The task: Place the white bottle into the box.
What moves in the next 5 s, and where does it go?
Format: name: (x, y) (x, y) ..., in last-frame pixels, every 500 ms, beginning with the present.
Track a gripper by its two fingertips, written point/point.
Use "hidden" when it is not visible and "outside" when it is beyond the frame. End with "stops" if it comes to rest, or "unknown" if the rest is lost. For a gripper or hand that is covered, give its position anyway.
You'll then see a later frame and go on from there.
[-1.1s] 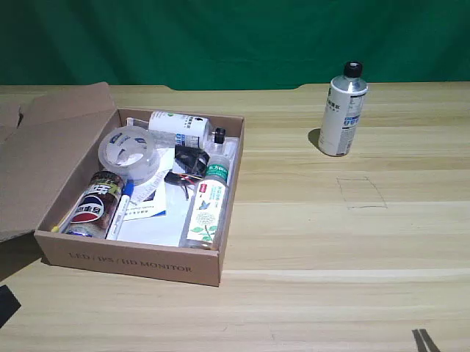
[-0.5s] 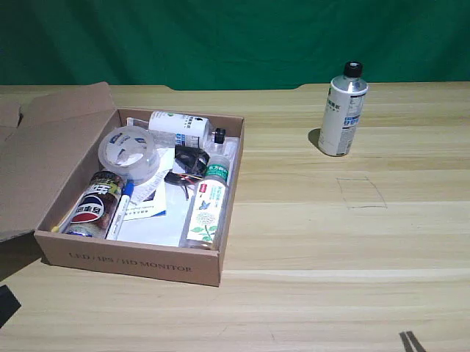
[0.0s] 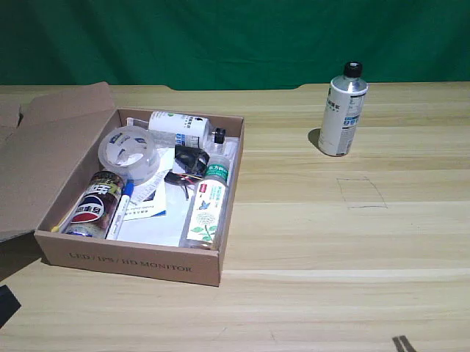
white bottle with black cap: (342, 111) (342, 111) (342, 111) (342, 111) (342, 111) (342, 111) (345, 109) (317, 103) (242, 92) (166, 82) (122, 100)
gripper: outside (442, 148)/outside (374, 119)/(423, 113) (336, 106)/(375, 106) (325, 110)/(359, 110) (326, 122)/(359, 122) (322, 127)/(353, 127) (328, 123)/(355, 124) (274, 69)/(302, 66) (129, 91)/(158, 88) (96, 108)/(128, 102)

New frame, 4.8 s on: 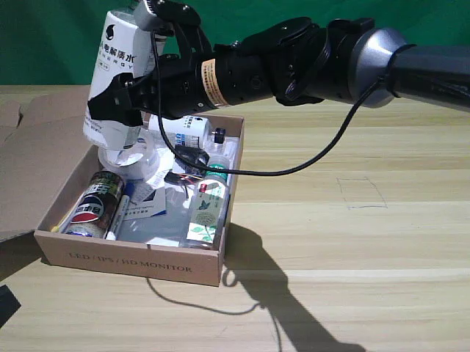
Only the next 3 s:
white bottle with black cap: (121, 76) (124, 137) (144, 184) (156, 188) stops
gripper: (95, 108)/(127, 102) (89, 113)/(127, 105) (148, 51)/(178, 50) outside outside outside outside

